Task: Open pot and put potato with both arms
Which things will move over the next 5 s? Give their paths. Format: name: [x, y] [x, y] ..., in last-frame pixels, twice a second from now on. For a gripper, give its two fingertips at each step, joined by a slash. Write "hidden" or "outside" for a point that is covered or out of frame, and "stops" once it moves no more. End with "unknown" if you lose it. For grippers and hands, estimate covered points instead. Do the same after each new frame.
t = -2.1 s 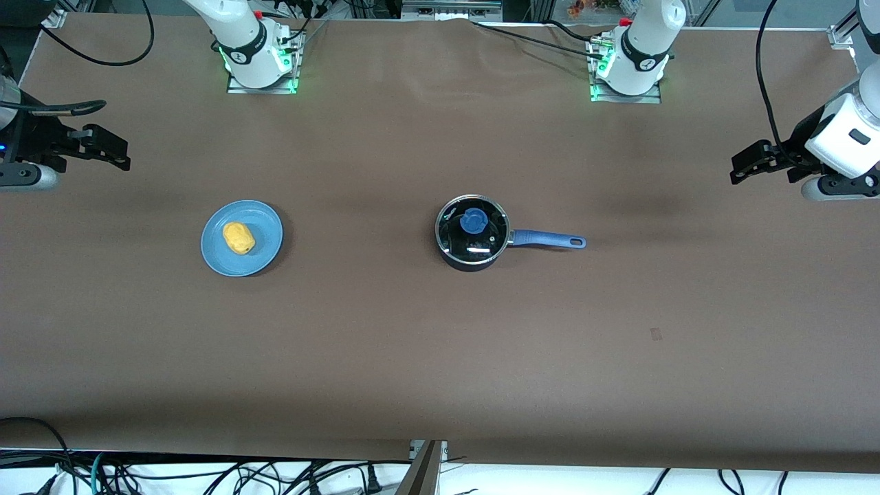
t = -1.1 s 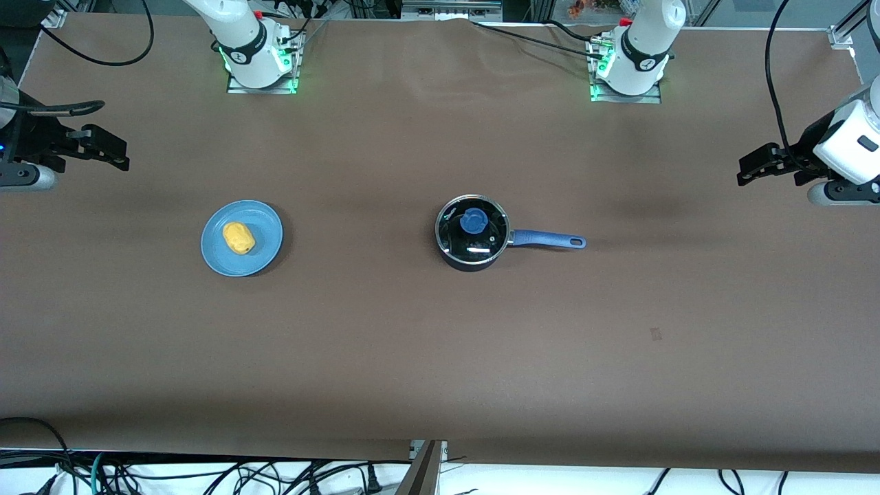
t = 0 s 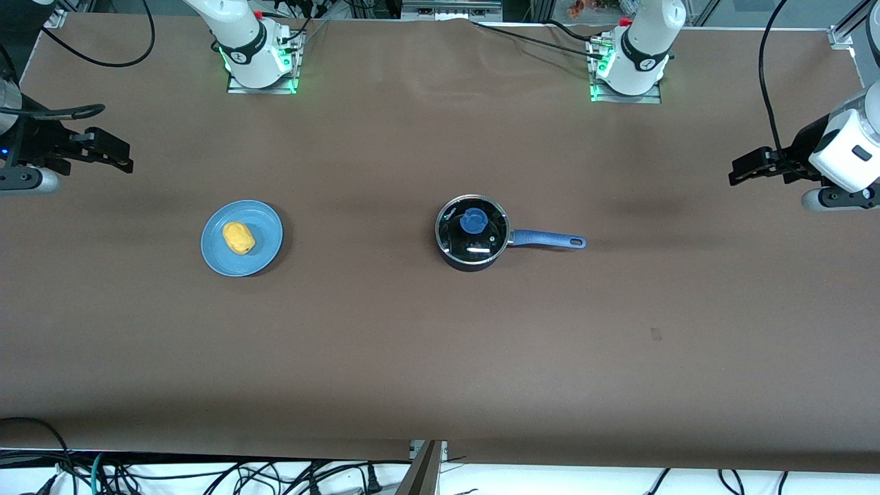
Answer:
glass lid with blue knob: [472, 228] [472, 228] [472, 228] [472, 228] [472, 228] [472, 228] [472, 228] [472, 228] [475, 230] [483, 231] [501, 233]
robot's left gripper: [732, 180]/[783, 178] [684, 176]/[730, 169] [537, 186]/[581, 178] [460, 185]/[501, 188] [450, 197]/[489, 205] [447, 208]/[485, 216] [456, 220]/[494, 228] [457, 220]/[493, 228] [459, 221]/[487, 227] [463, 223]/[487, 228] [478, 223]/[503, 227]
robot's right gripper: [72, 170]/[129, 168] [98, 190]/[150, 187] [126, 216]/[174, 212] [165, 244]/[207, 237] [190, 243]/[228, 234] [202, 245]/[238, 232] [212, 244]/[245, 228] [218, 248]/[249, 229] [220, 247]/[250, 228] [221, 248]/[250, 229] [227, 246]/[246, 234]

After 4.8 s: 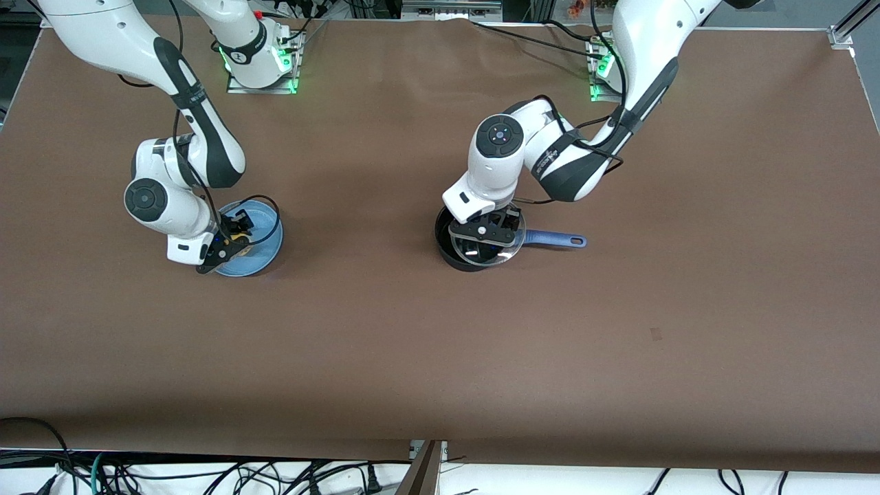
yellow potato: [238, 241] [235, 247] [273, 249] [358, 245] [444, 240] [465, 239] [470, 239] [474, 238] stops
glass lid with blue knob: [488, 231] [517, 235] [623, 241] [651, 258] [677, 276] [678, 282] [672, 285] stops
robot's left gripper: [470, 224]/[495, 228] [500, 224]/[526, 228] [613, 233]/[639, 241] [671, 243]/[694, 253] [674, 266]/[697, 275] [669, 277]/[698, 286] [676, 275]/[713, 287] [725, 234]/[775, 249] [722, 213]/[778, 227] [745, 194]/[802, 200] [753, 182]/[809, 185]
robot's right gripper: [227, 246]/[247, 233] [222, 250]/[242, 238] [258, 246]/[282, 239] [368, 228]/[394, 229] [445, 230]/[469, 234] [461, 234]/[483, 238] [461, 233]/[483, 236] [445, 230]/[482, 236] [378, 245]/[421, 248] [253, 244]/[301, 244] [127, 228]/[178, 228]

